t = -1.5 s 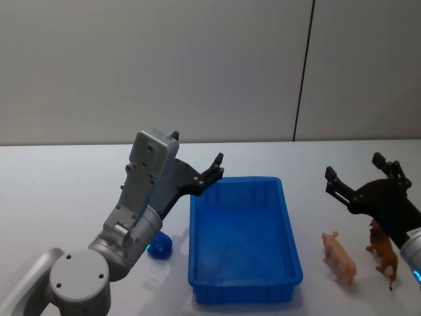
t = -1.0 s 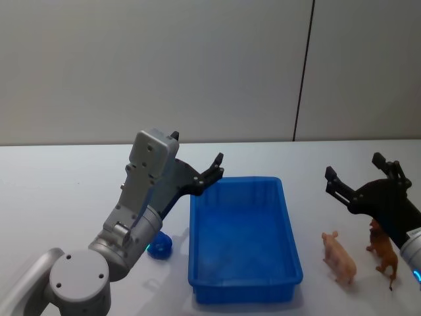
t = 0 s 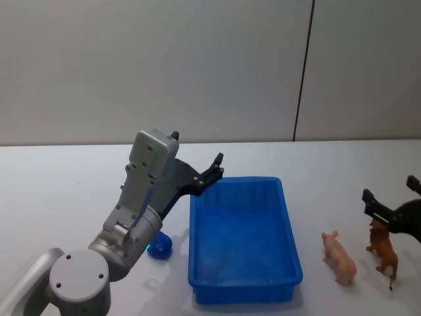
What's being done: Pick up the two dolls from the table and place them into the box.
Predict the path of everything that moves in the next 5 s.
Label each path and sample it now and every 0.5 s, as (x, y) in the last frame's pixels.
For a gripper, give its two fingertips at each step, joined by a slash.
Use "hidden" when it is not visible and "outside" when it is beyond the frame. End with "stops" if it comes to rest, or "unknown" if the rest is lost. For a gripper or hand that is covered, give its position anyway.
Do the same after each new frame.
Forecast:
brown toy lion: (382, 247) (382, 247) (382, 247) (382, 247) (384, 246) (385, 240) (368, 222) (339, 199) (310, 175) (262, 204) (223, 235)
robot's right gripper: (366, 196)/(408, 182) (377, 221)/(416, 207) (374, 241)/(411, 228) (372, 256)/(407, 243) (379, 264)/(399, 257) (385, 264)/(395, 261) (383, 240)/(393, 237) (363, 203)/(373, 199) (316, 192)/(325, 185) (276, 204)/(289, 193) (267, 210)/(293, 189)

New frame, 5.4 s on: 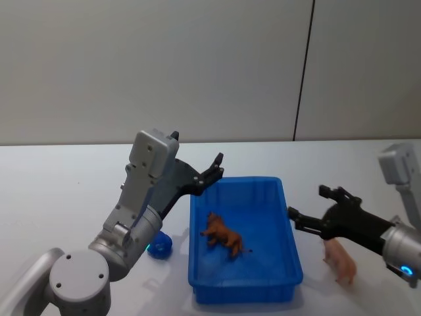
pink toy pig: (339, 258) (339, 258) (339, 258) (339, 258) (339, 258) (339, 253) (334, 234) (309, 205) (278, 207) (240, 249) (222, 266)
robot's right gripper: (291, 214)/(321, 193) (318, 237)/(349, 218) (329, 257)/(360, 238) (330, 272)/(361, 253) (328, 276)/(353, 261) (334, 270)/(347, 263) (333, 251)/(345, 243) (313, 213)/(325, 204) (281, 205)/(292, 195) (264, 214)/(286, 193) (277, 214)/(305, 190)

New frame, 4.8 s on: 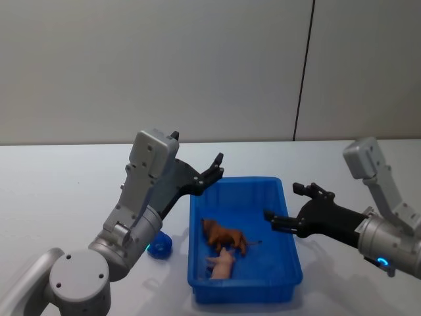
round blue toy: (159, 245) (159, 245) (159, 245) (159, 245) (159, 245) (159, 245) (159, 245) (159, 245) (159, 245) (159, 245) (160, 216)
robot's left gripper: (177, 133)/(219, 154) (177, 133)/(219, 154) (173, 137)/(215, 158) (149, 164)/(192, 183) (138, 190)/(179, 208) (134, 206)/(172, 226) (136, 216)/(171, 237) (142, 223)/(174, 245) (151, 232)/(172, 247) (154, 236)/(166, 245) (151, 213)/(161, 220)
robot's right gripper: (267, 215)/(294, 190) (297, 217)/(325, 194) (311, 218)/(340, 196) (316, 219)/(345, 197) stops

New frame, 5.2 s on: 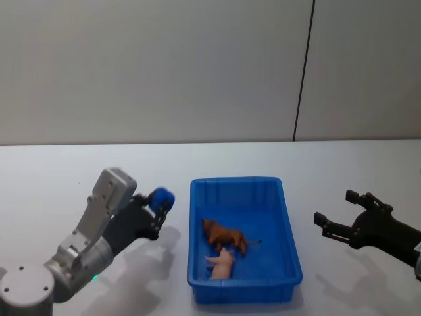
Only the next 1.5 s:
round blue toy: (161, 201) (197, 179) (236, 215) (276, 271)
robot's left gripper: (156, 194)/(165, 201) (192, 173)/(199, 178) (220, 171)/(238, 186) (208, 144)/(245, 170)

